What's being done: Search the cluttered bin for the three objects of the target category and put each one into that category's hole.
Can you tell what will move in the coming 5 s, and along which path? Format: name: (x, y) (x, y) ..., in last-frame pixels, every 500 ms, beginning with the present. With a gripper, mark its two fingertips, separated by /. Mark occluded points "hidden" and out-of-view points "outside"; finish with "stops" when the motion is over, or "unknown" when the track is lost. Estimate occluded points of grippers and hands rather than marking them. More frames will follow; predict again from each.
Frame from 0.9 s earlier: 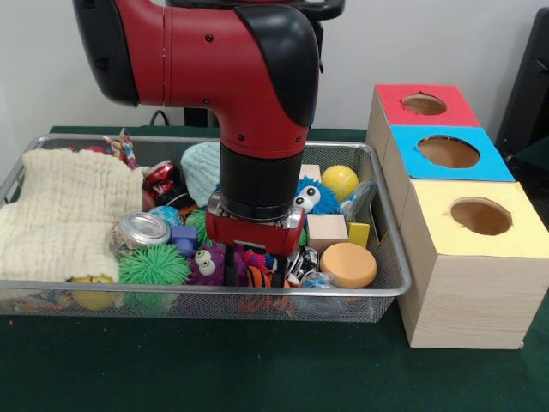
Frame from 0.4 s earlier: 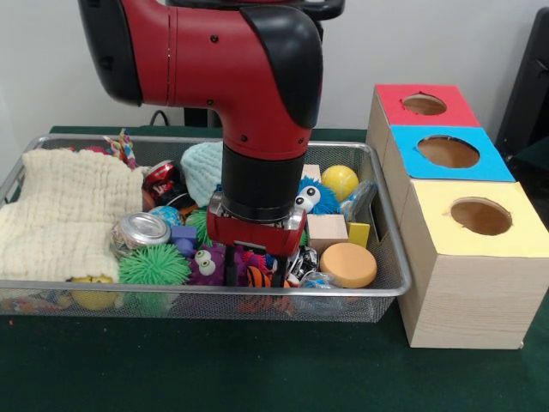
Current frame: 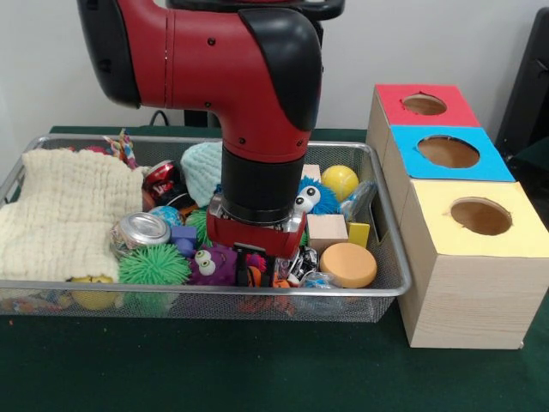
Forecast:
gripper: (256, 298)/(236, 294) (240, 300)/(240, 300) (239, 299)/(239, 299) (235, 296)/(235, 296) (233, 276)/(233, 276) (241, 247)/(241, 247) (234, 250)/(234, 250) (206, 289)/(206, 289) (150, 314)/(150, 314) (147, 319)/(147, 319) (227, 309)/(227, 309)

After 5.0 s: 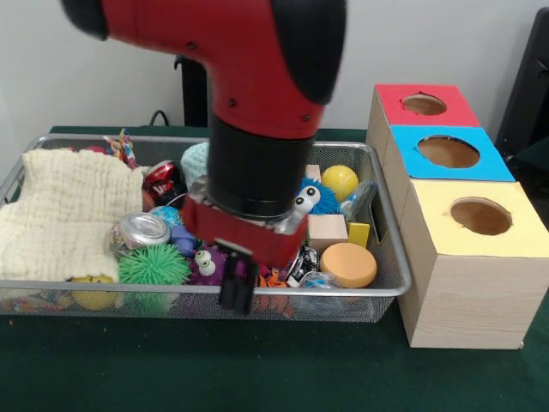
gripper: (227, 309)/(227, 309) (296, 302)/(296, 302) (250, 313)/(250, 313) (222, 294)/(222, 294) (251, 284)/(251, 284) (265, 280)/(265, 280) (285, 280)/(285, 280) (307, 272)/(307, 272) (288, 254)/(288, 254) (238, 227)/(238, 227) (252, 217)/(252, 217)

